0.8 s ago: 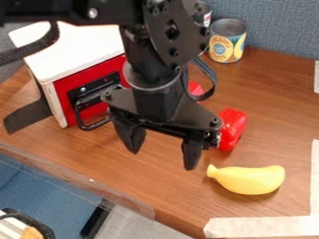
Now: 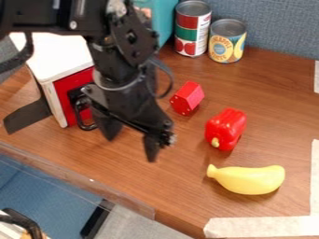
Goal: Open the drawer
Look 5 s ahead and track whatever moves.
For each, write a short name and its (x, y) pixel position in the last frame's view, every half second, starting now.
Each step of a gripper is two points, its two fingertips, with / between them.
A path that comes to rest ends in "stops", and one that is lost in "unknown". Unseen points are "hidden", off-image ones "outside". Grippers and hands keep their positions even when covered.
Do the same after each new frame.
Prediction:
red-fronted wooden drawer: (81, 70) (81, 70) (81, 70) (81, 70) (81, 70) (89, 81) (98, 94) (104, 103) (107, 108) stops
black robot gripper: (110, 140)/(152, 162) (102, 122)/(134, 146) (97, 109)/(122, 134) (102, 116)/(125, 140) (110, 127)/(120, 138) (122, 138)/(130, 146) (133, 153)/(140, 161) (143, 163)/(150, 172) (148, 168)/(156, 177) (135, 155)/(156, 175) (128, 147)/(157, 174)

